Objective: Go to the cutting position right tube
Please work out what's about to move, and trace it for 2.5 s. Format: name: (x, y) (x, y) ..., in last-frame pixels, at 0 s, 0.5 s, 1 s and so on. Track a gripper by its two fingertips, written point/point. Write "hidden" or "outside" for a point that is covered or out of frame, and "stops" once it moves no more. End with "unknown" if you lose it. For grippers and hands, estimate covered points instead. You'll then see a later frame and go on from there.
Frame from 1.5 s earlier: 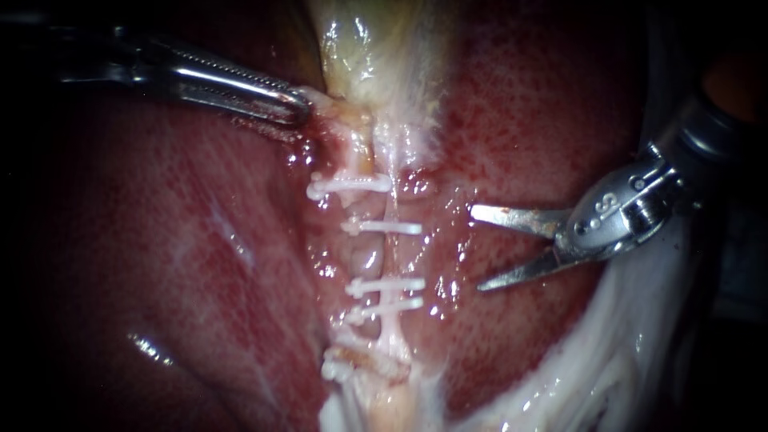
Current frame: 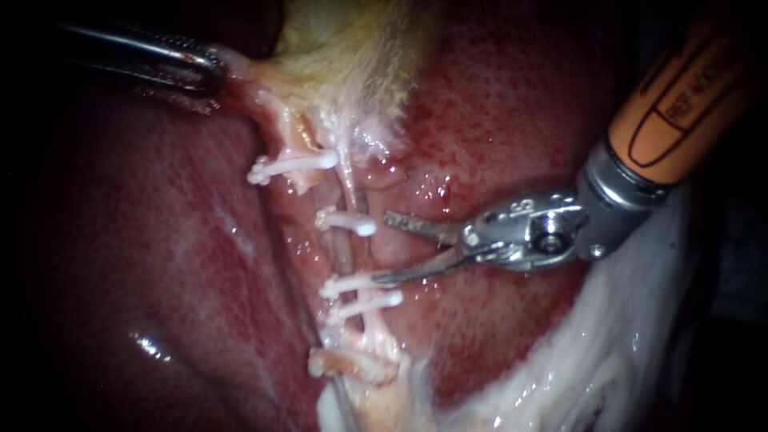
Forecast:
thin pink tube with white clips: (362, 250) (359, 250) (355, 252) (350, 253) (344, 259) (341, 265)
right gripper: (385, 217)/(373, 280) (366, 237)/(362, 296) (336, 250)/(348, 310) (299, 253)/(319, 313) (273, 243)/(294, 303) (264, 252)/(286, 313)

